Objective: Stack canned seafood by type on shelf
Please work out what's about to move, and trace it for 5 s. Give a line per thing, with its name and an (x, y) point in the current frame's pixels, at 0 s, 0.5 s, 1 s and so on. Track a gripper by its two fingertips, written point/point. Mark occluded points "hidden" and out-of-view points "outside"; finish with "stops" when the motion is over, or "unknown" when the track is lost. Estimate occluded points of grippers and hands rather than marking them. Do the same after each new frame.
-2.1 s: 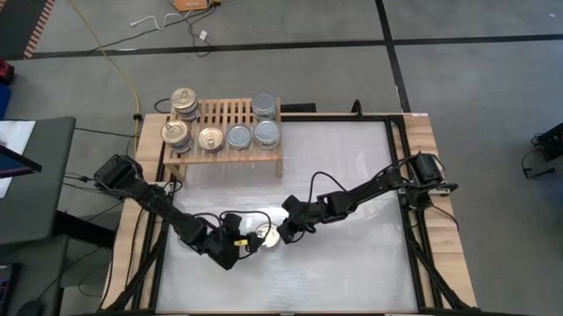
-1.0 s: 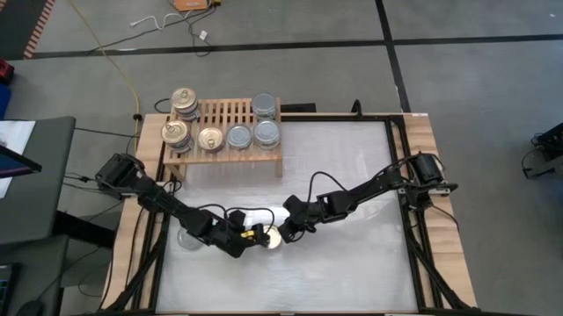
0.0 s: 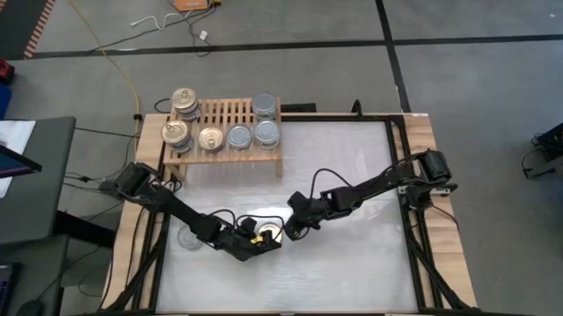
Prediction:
gold pull-tab can: (270, 234) (270, 234) (269, 234) (269, 235) (270, 236) (272, 238) (276, 237) (281, 234) (282, 234) (282, 234) (279, 238)
robot's left gripper: (266, 251)/(280, 247) (266, 252)/(280, 248) (264, 250)/(278, 246) (251, 239)/(266, 238) (255, 241)/(269, 239) (256, 242)/(269, 239) (263, 243)/(276, 238) (264, 243)/(276, 237) (264, 243)/(276, 238) (244, 232)/(259, 232) (226, 232)/(240, 238)

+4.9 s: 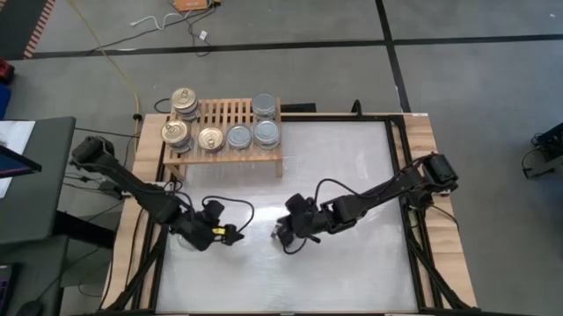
gold pull-tab can: (281, 234) (267, 253) (254, 278) (254, 278) (253, 278) (254, 274) (262, 260) (277, 234) (289, 220) stops
robot's left gripper: (230, 231)/(244, 236) (222, 235)/(235, 243) (217, 242)/(229, 251) (217, 242)/(229, 252) (216, 243)/(227, 254) (215, 245)/(226, 256) (214, 245)/(226, 256) (218, 240)/(231, 248) (225, 229)/(239, 236) (251, 212)/(263, 216) (274, 224)/(287, 224)
robot's right gripper: (278, 222)/(279, 222) (270, 244)/(270, 244) (261, 243)/(261, 243) (267, 264)/(267, 263) (248, 279)/(248, 279) (249, 280)/(249, 279) (265, 250)/(265, 250) (280, 222)/(280, 222) (310, 214)/(310, 214) (321, 210)/(322, 209) (313, 202)/(317, 199)

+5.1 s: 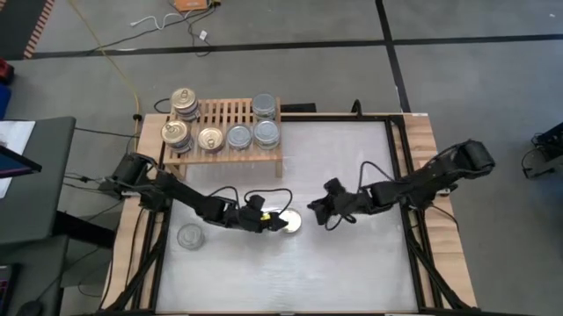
gold pull-tab can: (289, 220) (288, 220) (288, 220) (286, 222) (287, 228) (288, 229) stops
robot's left gripper: (275, 224)/(288, 224) (274, 225)/(287, 224) (274, 225)/(287, 225) (274, 225)/(287, 225) (274, 227)/(287, 225) (275, 234)/(288, 229) (277, 236)/(290, 232) (277, 238)/(290, 234) (279, 235)/(291, 231) stops
robot's right gripper: (308, 206)/(312, 203) (295, 228)/(300, 224) (295, 219)/(299, 216) (293, 220)/(296, 217) stops

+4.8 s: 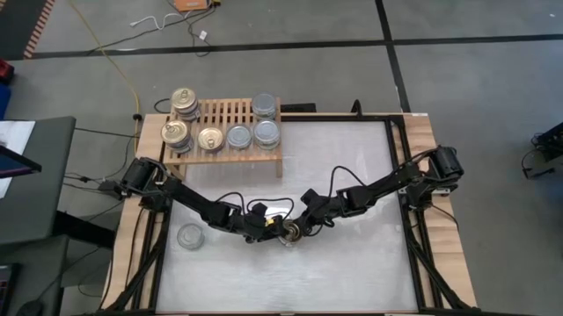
robot's right gripper: (294, 221)/(295, 221) (296, 221)/(298, 219) (304, 221)/(309, 216) (306, 224)/(308, 222) (302, 224)/(302, 224) (302, 224)/(302, 223) (301, 224)/(302, 223) (301, 224)/(301, 224) (301, 227)/(301, 226) (300, 226)/(301, 226) (307, 218)/(309, 216)

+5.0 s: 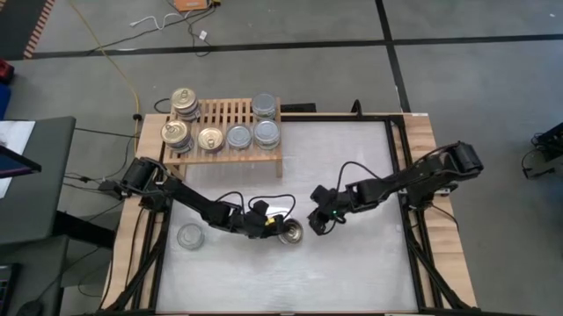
gold pull-tab can: (290, 232) (271, 200) (249, 176) (230, 159) (221, 145) (218, 139) (215, 136) (213, 135) stops
robot's left gripper: (283, 231)/(290, 229) (271, 207)/(275, 205) (245, 174)/(248, 172) (221, 159)/(223, 156) (213, 151)/(213, 147) (210, 137)/(209, 131) (210, 136)/(208, 130) (212, 139)/(211, 132) (212, 141)/(210, 133) (208, 140)/(206, 133) (208, 142)/(205, 131)
robot's right gripper: (307, 218)/(309, 216) (321, 204)/(324, 200) (323, 197)/(326, 194) (315, 188)/(316, 185) (319, 170)/(319, 168) (319, 171)/(319, 168) (317, 169)/(318, 167) (317, 171)/(317, 169) (316, 177)/(316, 175) (317, 181)/(317, 179) (321, 181)/(321, 179)

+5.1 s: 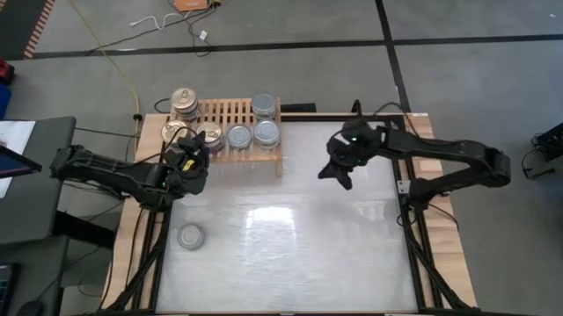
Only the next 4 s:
robot's left gripper: (208, 142)/(205, 131) (209, 142)/(205, 131) (212, 144)/(208, 133) (214, 146)/(210, 134) (213, 145)/(210, 134) (218, 145)/(214, 133) (222, 147)/(219, 135) (223, 153)/(226, 149) (227, 163)/(232, 173)
robot's right gripper: (318, 178)/(318, 176) (269, 170)/(269, 170) (219, 159)/(218, 158) (212, 150)/(212, 149) (215, 144)/(215, 144) (215, 144)/(215, 143) (216, 145)/(216, 144) (259, 142)/(259, 141) (323, 172)/(323, 171)

